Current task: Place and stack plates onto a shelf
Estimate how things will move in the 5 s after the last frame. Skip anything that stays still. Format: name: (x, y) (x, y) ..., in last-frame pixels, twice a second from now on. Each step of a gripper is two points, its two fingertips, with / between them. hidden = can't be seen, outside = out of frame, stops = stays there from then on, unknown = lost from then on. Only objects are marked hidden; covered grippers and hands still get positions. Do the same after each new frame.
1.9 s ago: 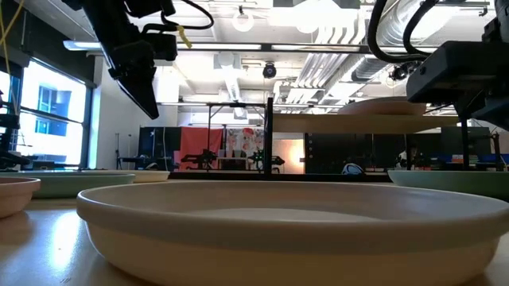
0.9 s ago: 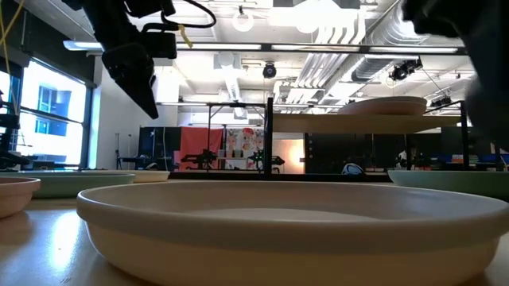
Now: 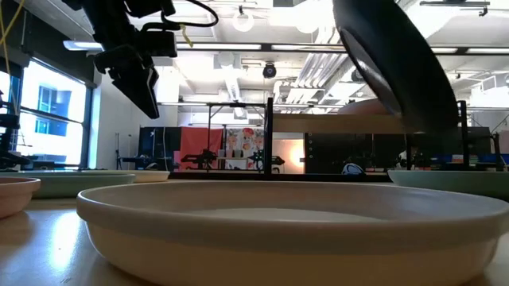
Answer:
black plate: (395, 57) (378, 53) (365, 57) (363, 72) (374, 83) (386, 94) (384, 97) stops
robot's left gripper: (158, 117)/(156, 118) (160, 118)/(160, 118) (162, 120)/(165, 119) (163, 121)/(167, 120) (164, 121)/(169, 120) (165, 120)/(170, 119) (165, 120)/(170, 119) (165, 121)/(171, 119) (167, 121)/(172, 117) (169, 116)/(174, 111) (166, 111)/(169, 106)
robot's right gripper: (333, 1)/(333, 1) (332, 13)/(332, 13) (341, 34)/(341, 34) (346, 56)/(346, 56) (370, 79)/(370, 79) (381, 91)/(381, 91) (375, 91)/(375, 91) (380, 83)/(382, 83) (371, 66)/(376, 70) (374, 53)/(381, 58) (377, 41)/(388, 46)

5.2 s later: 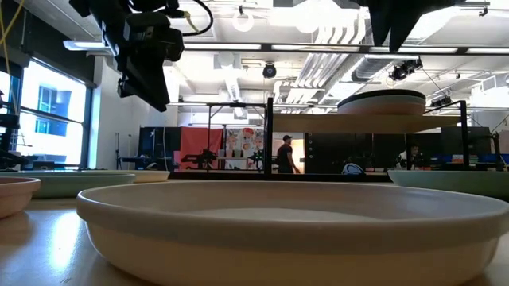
green plate: (465, 185) (465, 185) (465, 185) (466, 185) (469, 181) (450, 146) (408, 94) (399, 88) (390, 82) (384, 87) (383, 94)
robot's left gripper: (165, 110)/(168, 105) (162, 108)/(163, 102) (162, 108)/(164, 102) (162, 109)/(164, 103) (164, 109)/(166, 104) (164, 109)/(166, 104) (164, 109)/(166, 104) (166, 109)/(168, 104) (167, 111)/(171, 107) (169, 115)/(175, 111) (170, 118)/(175, 114)
robot's right gripper: (380, 49)/(391, 53) (397, 95)/(408, 94) (425, 132)/(435, 130) (441, 176)/(450, 173) (471, 193)/(472, 192) (426, 136)/(426, 136) (359, 49)/(359, 49) (339, 25)/(339, 25) (369, 63)/(369, 63) (374, 83)/(374, 83) (375, 85)/(376, 85)

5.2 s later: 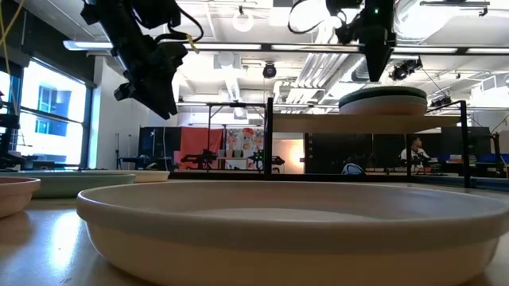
cream plate: (126, 177) (126, 177) (126, 177) (125, 177) (126, 172) (143, 140) (184, 88) (214, 57) (225, 58) (235, 59) (241, 53)
robot's left gripper: (170, 118)/(175, 115) (164, 123)/(170, 122) (148, 158)/(154, 158) (140, 179)/(146, 181) (142, 177)/(142, 177) (153, 130)/(153, 130) (187, 71)/(187, 71) (188, 61)/(188, 61) (190, 69)/(190, 69) (200, 71)/(200, 71) (209, 65)/(209, 66)
robot's right gripper: (373, 82)/(375, 82) (352, 43)/(355, 45) (349, 44)/(352, 47) (349, 47)/(352, 50) (345, 46)/(349, 49) (344, 46)/(349, 49) (335, 40)/(342, 43) (304, 29)/(313, 35) (282, 40)/(291, 46) (278, 49)/(288, 55) (281, 51)/(285, 53)

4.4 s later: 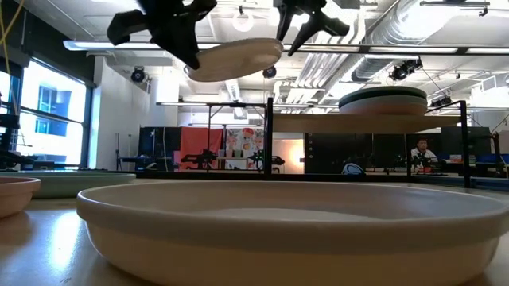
cream plate: (234, 60) (240, 54) (245, 53) (259, 68) (284, 84) (311, 95) (312, 100) (308, 101) (308, 107) stops
robot's left gripper: (200, 69)/(200, 69) (208, 66)/(208, 66) (213, 63)/(211, 64) (219, 60)/(213, 63) (226, 57)/(225, 59) (221, 67)/(223, 69) (218, 73)/(220, 74) stops
robot's right gripper: (278, 49)/(288, 55) (279, 49)/(286, 54) (284, 54)/(285, 54) (295, 65)/(295, 65) (312, 83)/(312, 83) (333, 93)/(333, 93) (332, 94)/(332, 94) (327, 101)/(327, 101) (323, 100)/(325, 101) (324, 96)/(327, 98) (339, 100)/(342, 101)

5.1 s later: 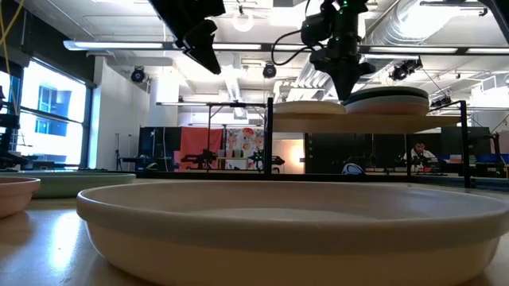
robot's left gripper: (218, 73)/(220, 74) (218, 73)/(220, 74) (218, 73)/(220, 74) (218, 73)/(220, 74) (218, 73)/(220, 74) (218, 73)/(220, 74) (217, 73)/(220, 74) (172, 98)/(176, 96) (124, 122)/(131, 119) (94, 148)/(102, 144) (67, 170)/(75, 165)
robot's right gripper: (342, 101)/(345, 101) (337, 100)/(340, 101) (330, 100)/(333, 101) (333, 109)/(336, 110) (337, 111)/(340, 112) (341, 118)/(344, 117) (336, 114)/(338, 114) (326, 80)/(328, 82) (321, 61)/(324, 64) (322, 49)/(326, 52) (324, 41)/(328, 44)

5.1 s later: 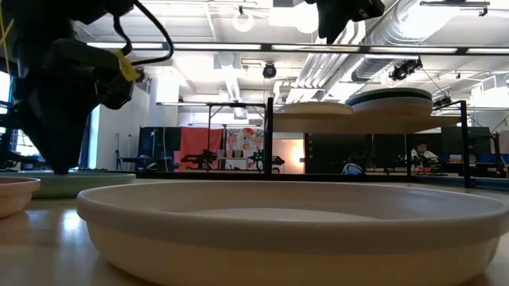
green plate: (62, 185) (73, 178) (104, 159) (154, 121) (215, 73) (222, 78) (233, 74) (239, 70) (245, 72) (257, 79) (274, 86)
robot's left gripper: (65, 173)/(72, 169) (50, 202)/(56, 201) (73, 177)/(73, 177) (135, 113)/(135, 113) (181, 76)/(181, 76) (185, 83)/(185, 83) (201, 78)/(201, 78) (204, 77)/(202, 78) (204, 80)/(199, 83) (205, 79)/(202, 82) (216, 66)/(216, 68)
robot's right gripper: (324, 40)/(329, 44) (320, 38)/(324, 42) (317, 40)/(322, 44) (292, 48)/(296, 52) (276, 53)/(279, 56) (269, 55)/(276, 61) (266, 63)/(273, 68) (270, 67)/(271, 67) (276, 70)/(276, 70) (290, 80)/(290, 80) (310, 80)/(310, 80)

